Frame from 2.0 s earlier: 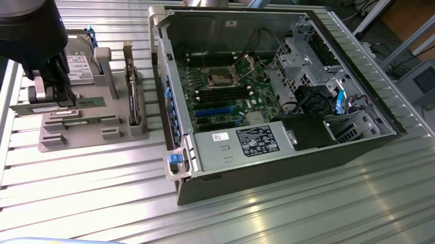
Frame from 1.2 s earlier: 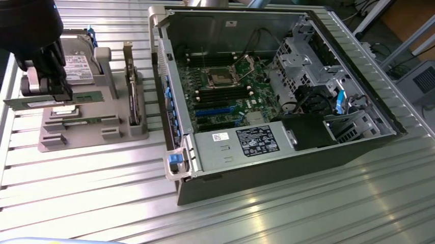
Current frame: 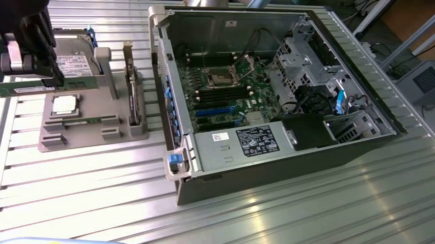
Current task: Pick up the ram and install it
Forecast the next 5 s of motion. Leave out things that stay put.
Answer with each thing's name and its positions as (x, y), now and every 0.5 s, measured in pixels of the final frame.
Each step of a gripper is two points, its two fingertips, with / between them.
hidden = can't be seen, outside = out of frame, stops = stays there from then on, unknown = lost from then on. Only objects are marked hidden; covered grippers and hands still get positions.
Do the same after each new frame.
green RAM stick: (46, 86) (42, 80) (39, 73) (37, 69) (41, 68) (46, 67) (51, 67) (57, 67) (61, 66) (65, 66) (69, 66)
black robot gripper: (54, 85)/(55, 82) (49, 79)/(50, 75) (45, 72)/(47, 69) (43, 67)/(44, 64) (47, 66)/(49, 63) (54, 66)/(55, 62) (61, 66)/(62, 62) (67, 65)/(68, 62) (73, 65)/(74, 62) (77, 65)/(77, 62) (81, 65)/(82, 62)

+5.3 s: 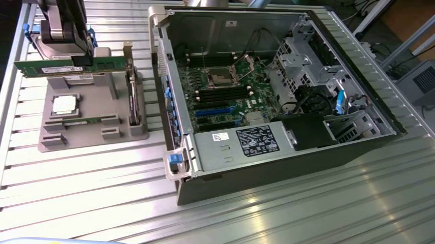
green RAM stick: (71, 66) (76, 66) (80, 66) (86, 66) (91, 66) (95, 66) (102, 65) (108, 65) (112, 65) (116, 65) (119, 64)
black robot gripper: (84, 65)/(84, 62) (88, 65)/(89, 62) (93, 65)/(93, 62) (98, 65)/(98, 61) (103, 64)/(103, 61) (107, 64)/(108, 61) (113, 64)/(114, 61) (119, 64)/(119, 60) (123, 64)/(124, 60) (127, 63)/(127, 60) (130, 63)/(130, 60)

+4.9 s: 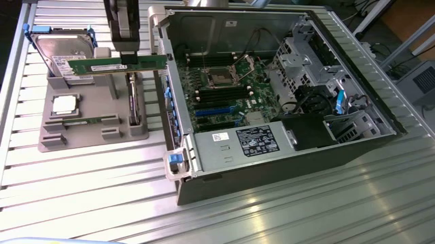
green RAM stick: (118, 64) (121, 64) (124, 64) (127, 64) (131, 64) (136, 64) (140, 64) (144, 64) (149, 63) (153, 63) (158, 63)
black robot gripper: (130, 63)/(130, 60) (132, 63)/(132, 60) (135, 63)/(135, 60) (137, 63)/(137, 60) (142, 63)/(142, 60) (147, 62)/(147, 59) (152, 62)/(152, 59) (156, 62)/(156, 59) (161, 62)/(161, 59) (164, 62)/(164, 58) (169, 62)/(169, 58)

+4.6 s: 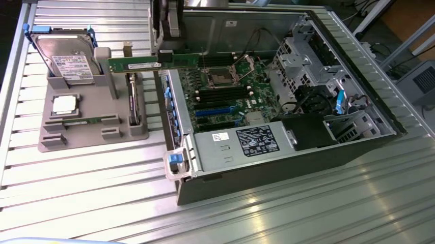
green RAM stick: (154, 63) (159, 63) (163, 63) (167, 63) (170, 62) (173, 62) (177, 62) (180, 62) (183, 62) (186, 62) (189, 62)
black robot gripper: (165, 62)/(165, 58) (170, 62)/(170, 58) (175, 62)/(175, 58) (178, 61)/(178, 58) (181, 61)/(181, 58) (185, 61)/(185, 58) (188, 61)/(188, 58) (191, 61)/(191, 58) (194, 61)/(194, 58) (197, 61)/(197, 58) (200, 61)/(200, 58)

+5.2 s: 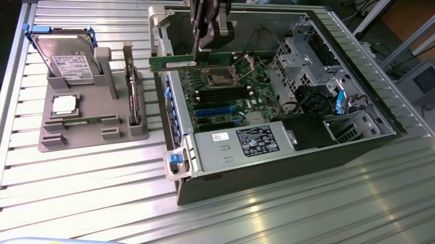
green RAM stick: (190, 62) (192, 62) (194, 62) (197, 62) (201, 62) (204, 62) (207, 62) (210, 62) (213, 62) (216, 62) (219, 62)
black robot gripper: (201, 61)/(201, 58) (203, 61)/(203, 58) (205, 61)/(205, 58) (208, 61)/(208, 57) (211, 60)/(211, 57) (215, 60)/(214, 57) (218, 60)/(218, 57) (221, 60)/(221, 57) (224, 60)/(224, 57) (228, 60)/(227, 57) (231, 60)/(230, 57)

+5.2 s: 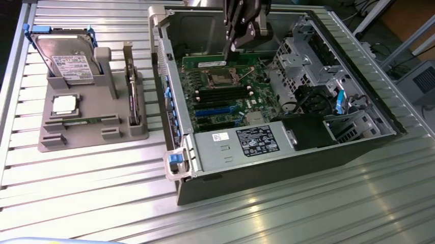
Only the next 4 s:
green RAM stick: (220, 62) (222, 61) (224, 61) (228, 61) (231, 61) (234, 61) (239, 61) (244, 61) (248, 60)
black robot gripper: (232, 60)/(231, 57) (233, 60)/(233, 57) (236, 60)/(235, 57) (239, 60)/(239, 57) (242, 60)/(242, 57) (245, 60)/(245, 56) (250, 60)/(249, 56) (255, 60)/(254, 56) (260, 60)/(259, 56)

